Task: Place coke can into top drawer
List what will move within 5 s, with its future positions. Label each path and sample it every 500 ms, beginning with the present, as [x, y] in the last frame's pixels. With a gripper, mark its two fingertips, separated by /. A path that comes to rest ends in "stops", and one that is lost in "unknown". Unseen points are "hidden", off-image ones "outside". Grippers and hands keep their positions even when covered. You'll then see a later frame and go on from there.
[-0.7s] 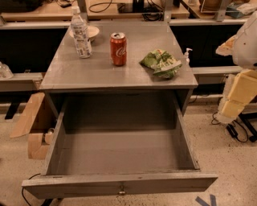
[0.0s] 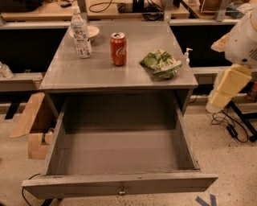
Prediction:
robot gripper: [210, 110]/[212, 47] [184, 91]/[197, 43] [169, 81]/[188, 40] [160, 76]/[181, 37] [150, 70]/[175, 35] [131, 66]/[153, 33] [119, 63]/[140, 33] [110, 59]/[130, 33] [105, 50]/[120, 32] [104, 44]/[113, 33] [103, 44]/[111, 32]

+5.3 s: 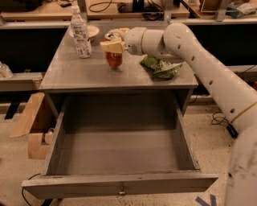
red coke can: [114, 50] [111, 52] [103, 74] [99, 94] [101, 107] [110, 114] [114, 121] [110, 122] [109, 121] [110, 123] [112, 124]
robot gripper: [101, 44]/[110, 31] [96, 46]/[107, 31] [87, 71]/[98, 53] [85, 91]/[94, 74] [89, 107]/[96, 91] [99, 115]/[104, 99] [103, 121]/[108, 107] [100, 122]/[106, 108] [98, 121]/[104, 107] [98, 129]/[109, 101] [97, 136]/[114, 95]

